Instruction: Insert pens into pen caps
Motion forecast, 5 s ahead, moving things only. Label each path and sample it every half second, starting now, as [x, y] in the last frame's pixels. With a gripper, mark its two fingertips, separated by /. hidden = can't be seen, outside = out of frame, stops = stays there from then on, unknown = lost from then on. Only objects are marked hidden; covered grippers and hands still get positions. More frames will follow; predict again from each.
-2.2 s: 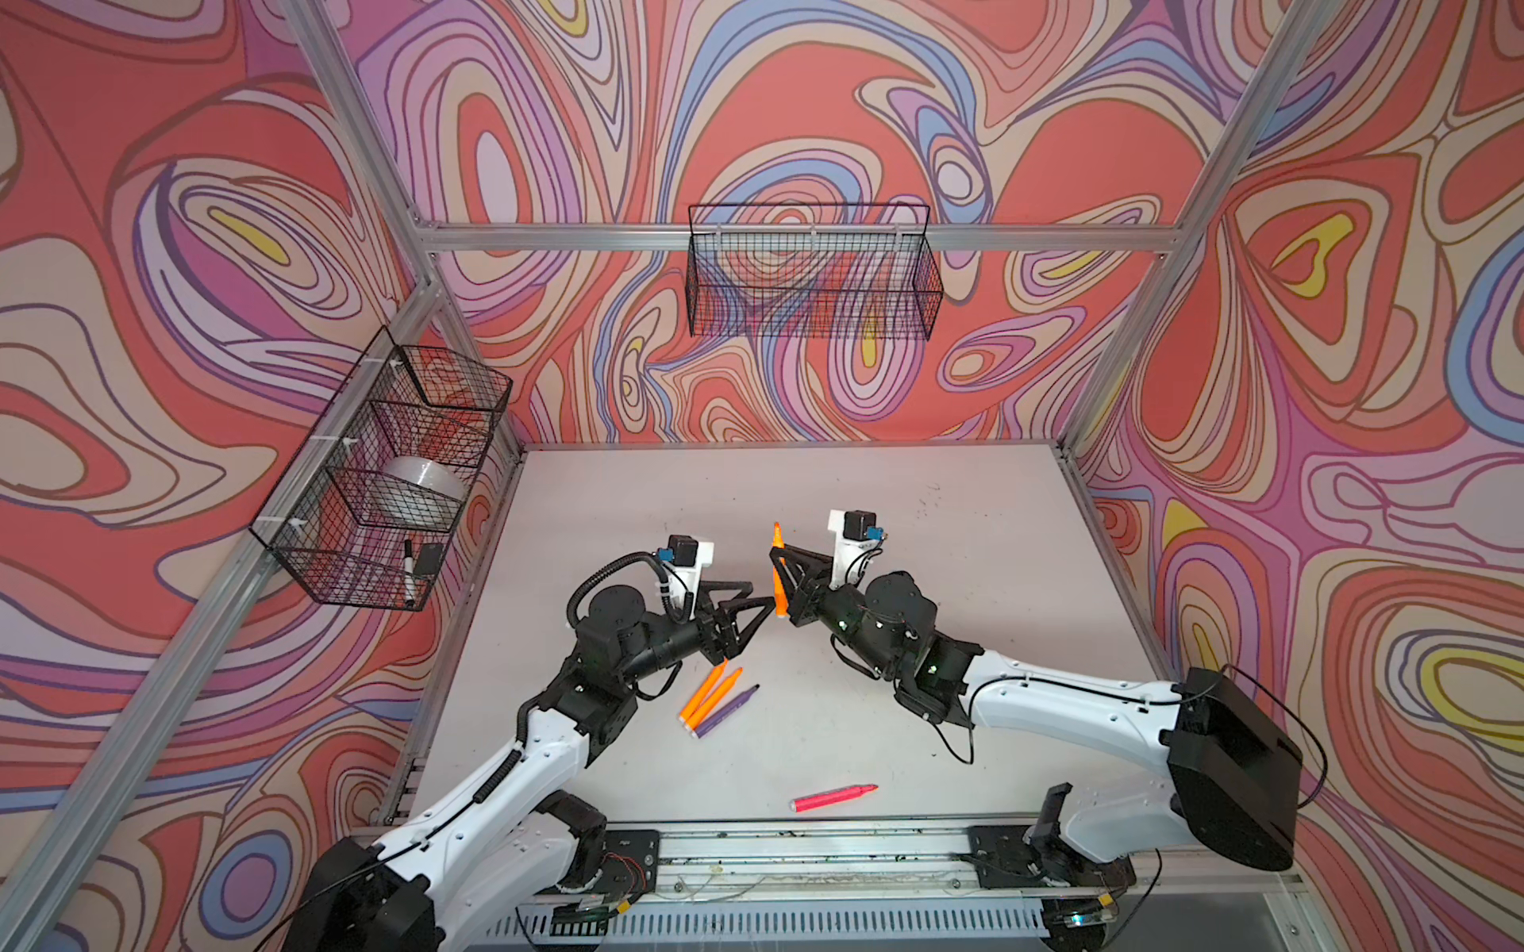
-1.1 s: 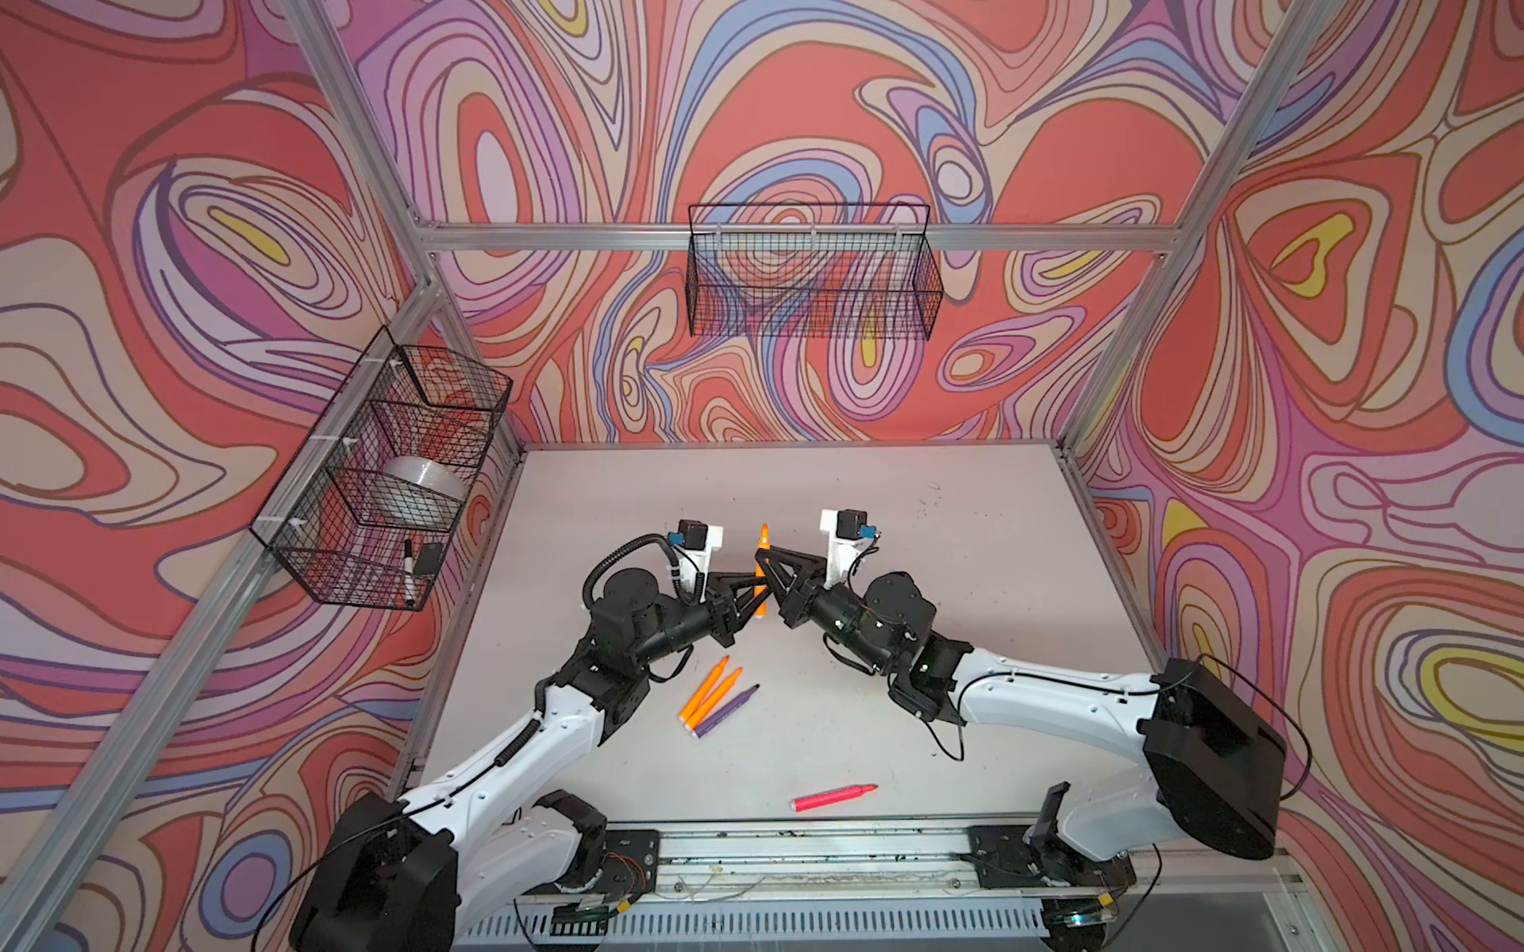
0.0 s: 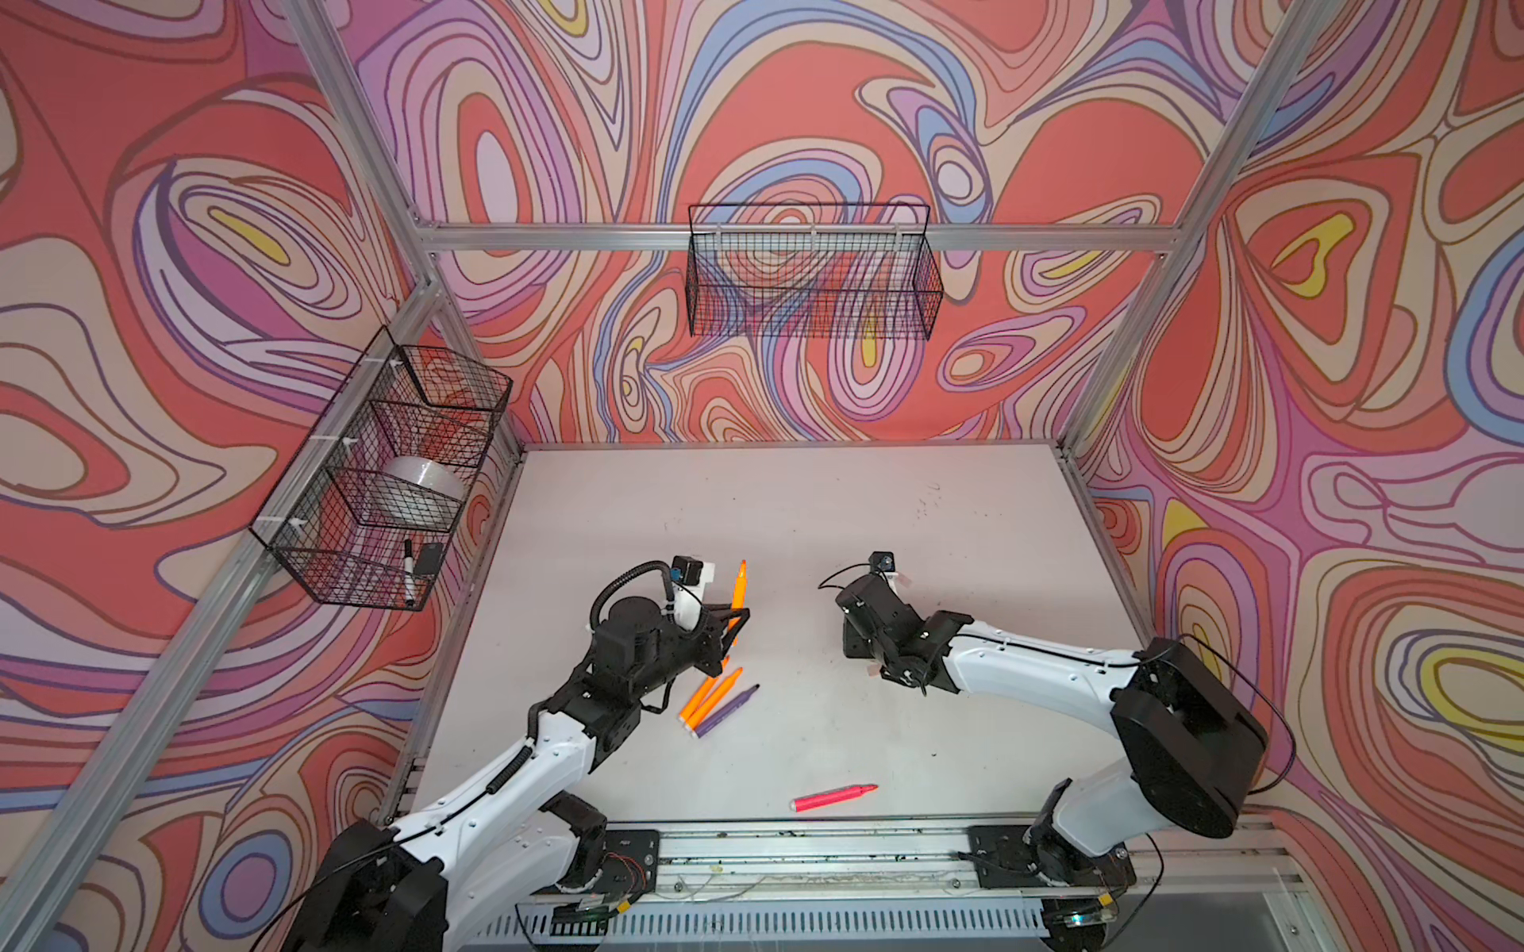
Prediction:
robot's right gripper: [848, 622]/[878, 622] [862, 628]/[885, 628] [854, 609]/[867, 609] [836, 615]/[841, 615] [811, 647]/[835, 641] [830, 646]/[847, 642] [826, 629]/[842, 626] [819, 618]/[835, 615] [808, 625]/[822, 622] [812, 624]/[818, 623] [824, 611]/[830, 611]

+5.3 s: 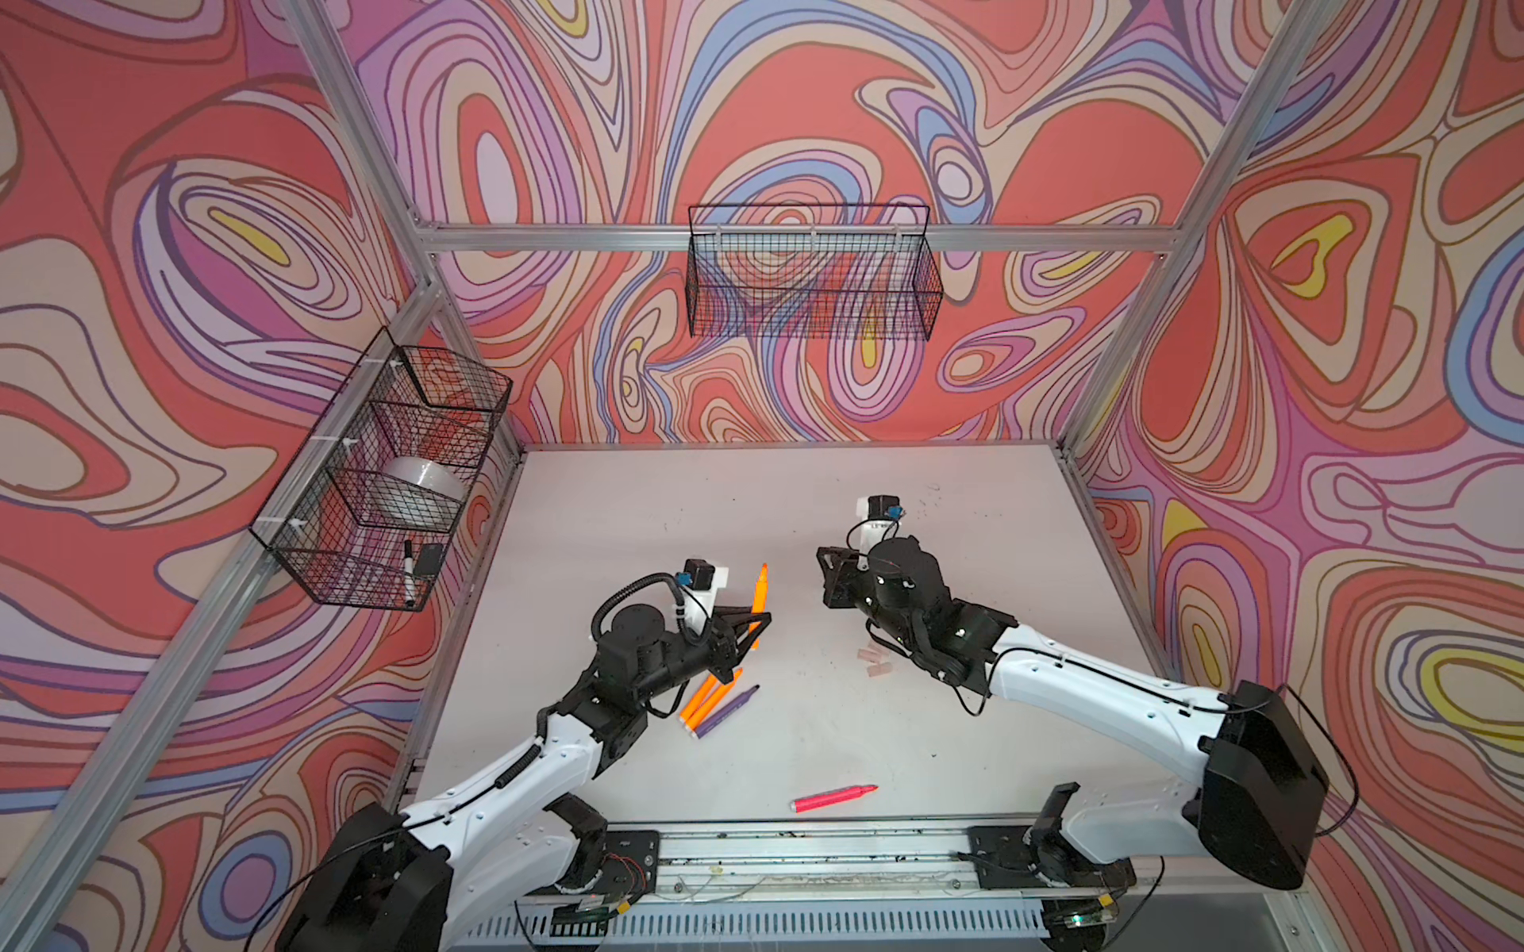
orange pen: [757, 602] [781, 611] [789, 613] [786, 610] [782, 608] [781, 608] [781, 610] [780, 608] stops
robot's left gripper: [763, 613]/[768, 617] [798, 630]/[803, 635] [791, 620]/[797, 625] [788, 616]/[794, 620] [787, 615]/[793, 620] [787, 615]/[793, 619] [789, 619]/[795, 623] [788, 613]/[793, 617] stops
robot's right gripper: [820, 551]/[826, 551] [804, 511]/[808, 511] [794, 532]/[797, 532] [782, 541]/[786, 540] [787, 542]/[791, 541] [786, 547]/[790, 546] [792, 553]/[795, 552] [780, 554]/[784, 552] [773, 557]/[781, 552] [776, 573]/[801, 555] [755, 536]/[772, 527]

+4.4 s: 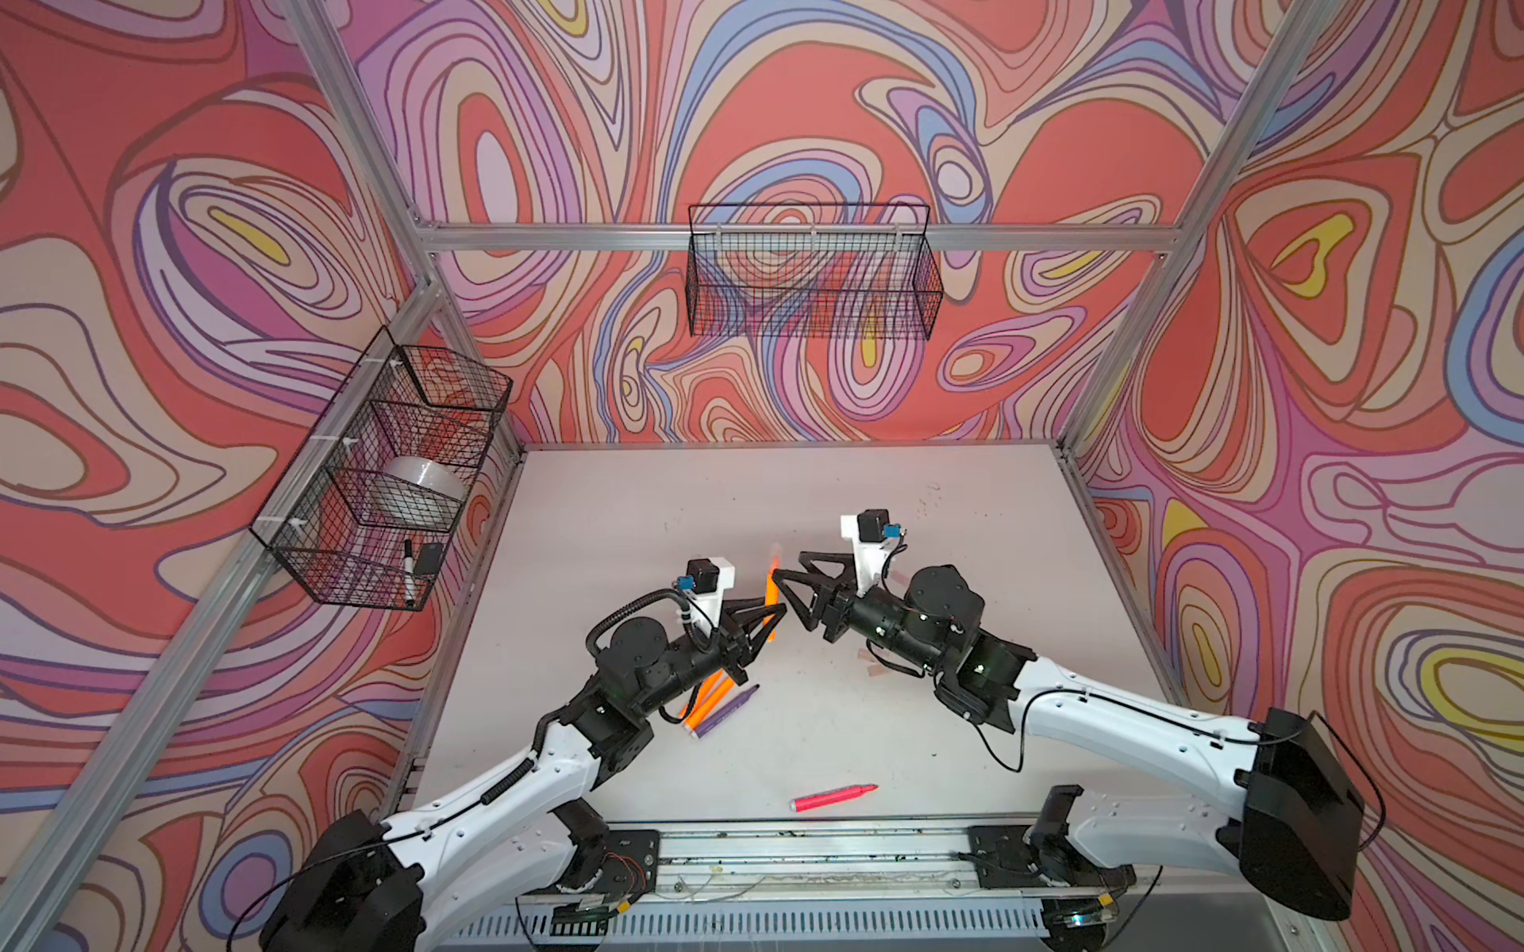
robot's left gripper: [778, 603]/[783, 608] [778, 609]/[784, 614] [776, 607]/[782, 612] [776, 606]/[782, 612] [775, 599]/[781, 604] [764, 599]/[770, 604] [769, 616]/[775, 621] [767, 605]/[770, 610] [762, 597]/[767, 602] [723, 553]/[730, 556] [667, 579]/[674, 577]
robot's right gripper: [774, 574]/[797, 558] [757, 537]/[774, 527] [756, 545]/[768, 540] [765, 549]/[770, 547] [778, 546]/[783, 546] [773, 550]/[779, 551] [769, 567]/[773, 566] [778, 560]/[781, 558] [773, 552]/[777, 552] [745, 611]/[787, 600] [776, 606]/[834, 596]

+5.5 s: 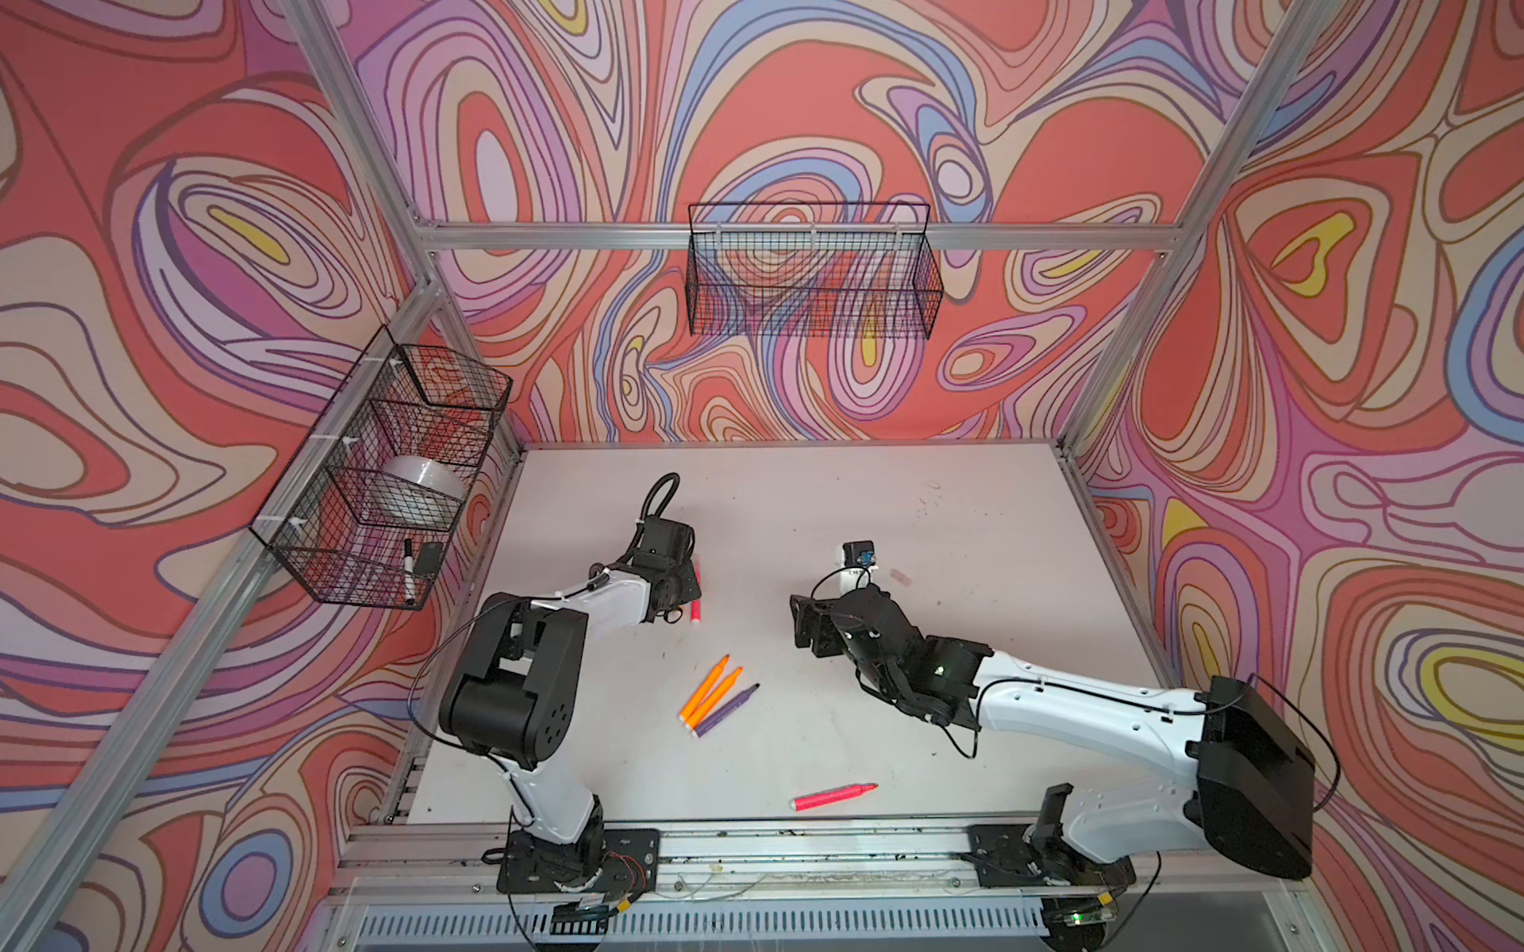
pink pen: [833, 795] [833, 795] [833, 795] [833, 795] [833, 795] [833, 795] [833, 791] [829, 762] [823, 718] [816, 675] [817, 651]
robot's left gripper: [672, 588]/[679, 585] [671, 591]/[682, 587] [665, 590]/[688, 583] [701, 619]/[730, 624] [791, 723]/[810, 750] [813, 785]/[824, 815] [822, 782]/[830, 801] [837, 788]/[844, 804] [839, 782]/[842, 789] [813, 678]/[819, 684] [806, 623]/[813, 628]
robot's right gripper: [791, 600]/[844, 593] [797, 600]/[853, 595] [814, 598]/[870, 593] [824, 602]/[880, 598] [850, 615]/[900, 614] [864, 618]/[916, 619] [865, 619]/[918, 619] [868, 619]/[921, 619] [874, 616]/[927, 617] [870, 614]/[920, 614] [826, 611]/[860, 603]

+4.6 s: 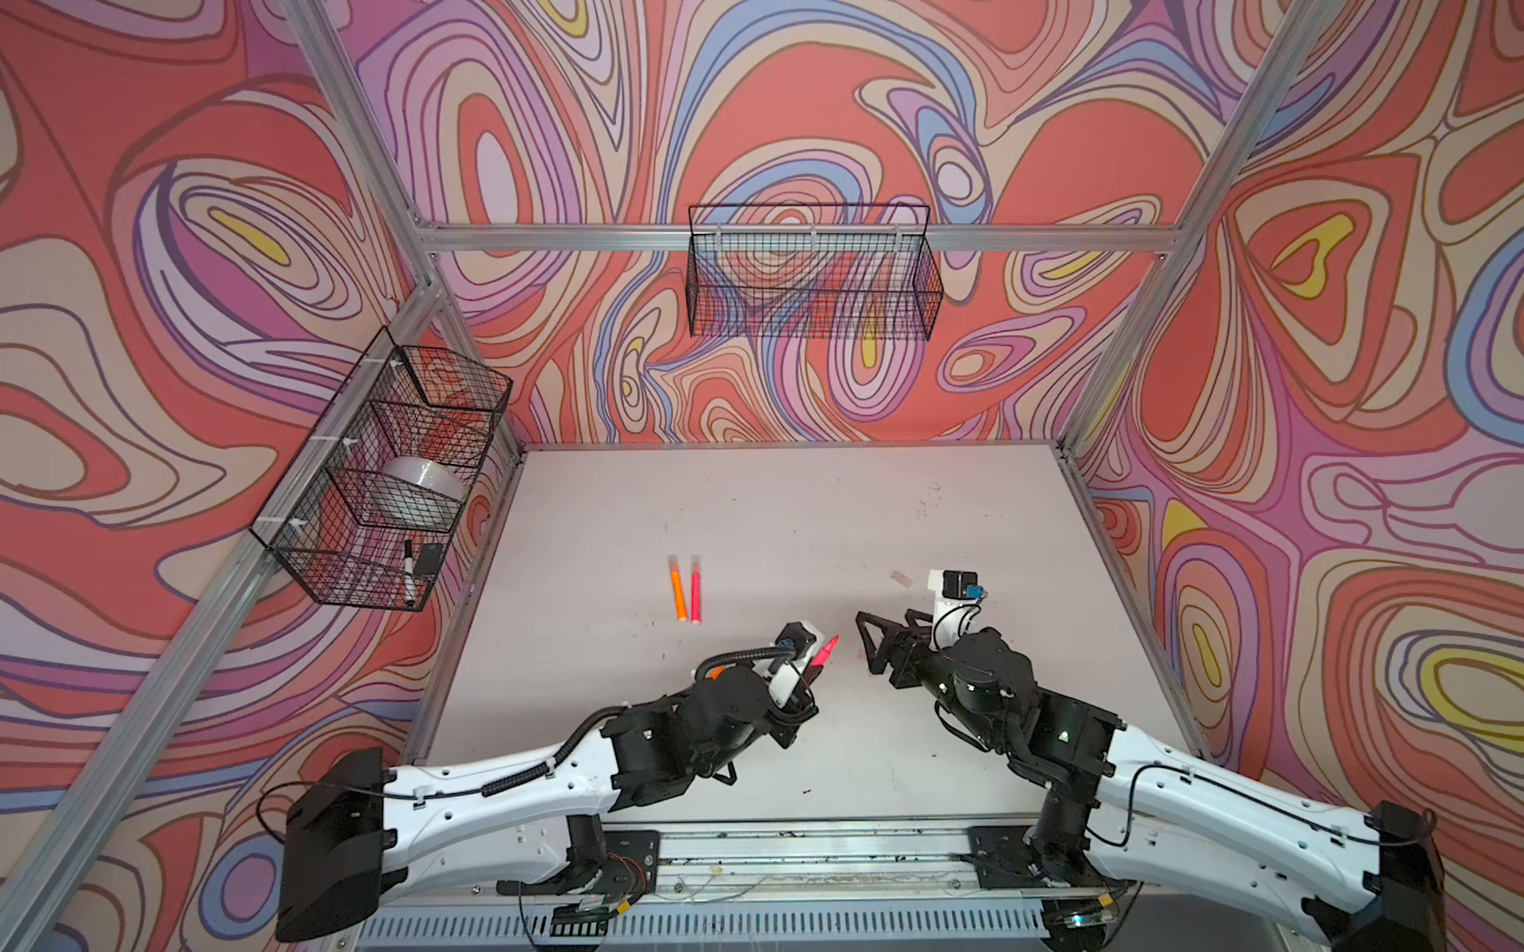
pink pen: [814, 666] [817, 647] [819, 636] [817, 637] [809, 632] [769, 615] [750, 610] [757, 619] stops
robot's left gripper: [813, 661]/[819, 667] [807, 624]/[814, 628] [821, 631]/[828, 636] [820, 629]/[826, 635] [817, 622]/[829, 633] [794, 600]/[801, 605] [751, 614]/[758, 616] [764, 620]/[771, 623] stops
robot's right gripper: [859, 615]/[904, 612] [828, 611]/[860, 603] [813, 614]/[829, 611] [815, 609]/[818, 608] [807, 603]/[811, 603] [798, 606]/[828, 605] [855, 597]/[900, 605] [869, 584]/[911, 599] [866, 576]/[904, 592] [866, 559]/[902, 575] [871, 558]/[904, 569]

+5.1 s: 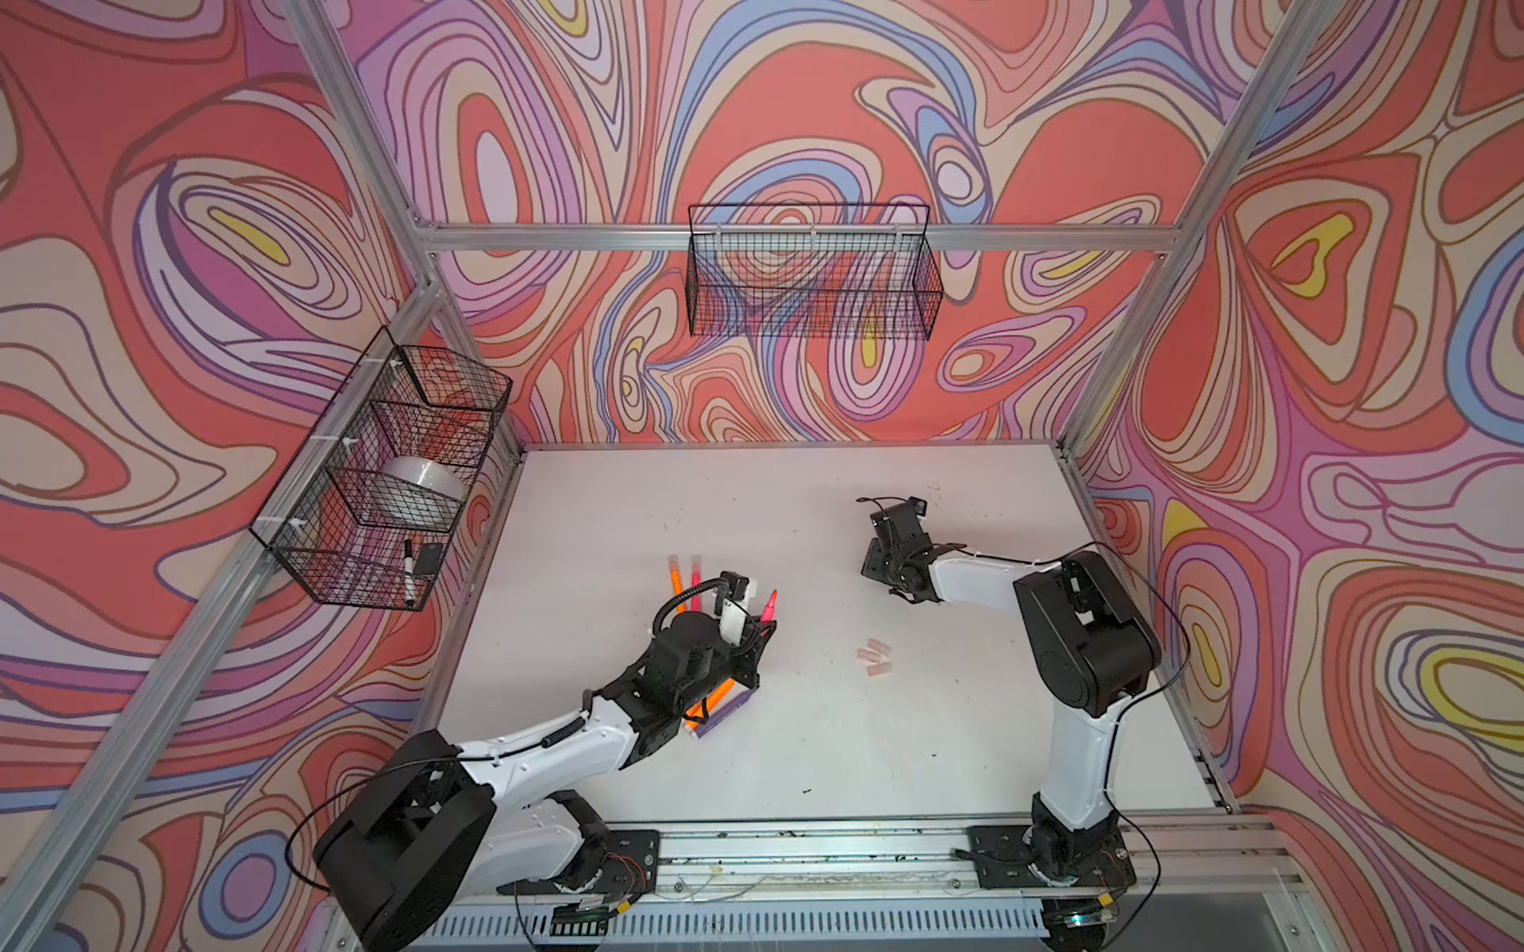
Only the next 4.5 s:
pink pen: [762, 621] [762, 621] [765, 621] [777, 622] [799, 626] [815, 629] stops
robot's left gripper: [767, 621]/[773, 624] [767, 621]/[773, 624] [768, 622]/[774, 625] [782, 623]/[788, 626] [816, 631]/[822, 636] [818, 630]/[824, 634] [826, 618]/[832, 623] stops
robot's right gripper: [873, 557]/[902, 566] [884, 563]/[902, 566] [891, 563]/[896, 563] [900, 551]/[905, 552] [864, 535]/[868, 536] [844, 532]/[846, 532] [832, 560]/[834, 559] stops

